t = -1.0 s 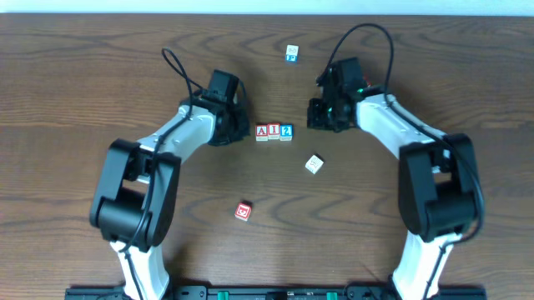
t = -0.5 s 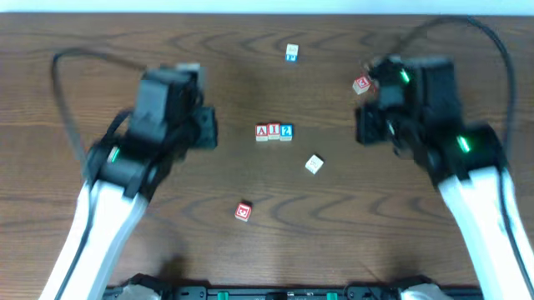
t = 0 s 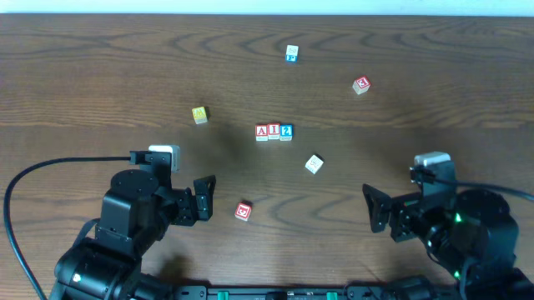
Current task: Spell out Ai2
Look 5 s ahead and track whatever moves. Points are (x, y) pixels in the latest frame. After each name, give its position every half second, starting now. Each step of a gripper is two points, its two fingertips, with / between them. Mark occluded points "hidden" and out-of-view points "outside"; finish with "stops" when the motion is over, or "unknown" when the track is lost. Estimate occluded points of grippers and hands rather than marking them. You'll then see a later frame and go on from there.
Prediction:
robot's left gripper: (171, 174)/(214, 178) (171, 174)/(214, 178) (121, 186)/(169, 184) (130, 196)/(172, 193) stops
robot's right gripper: (364, 187)/(412, 176) (365, 187)/(413, 177) (365, 188)/(413, 177) (365, 188)/(413, 177) (365, 188)/(413, 177) (365, 188)/(413, 177) (371, 195)/(420, 183) (370, 211)/(416, 202) (359, 219)/(401, 209) stops

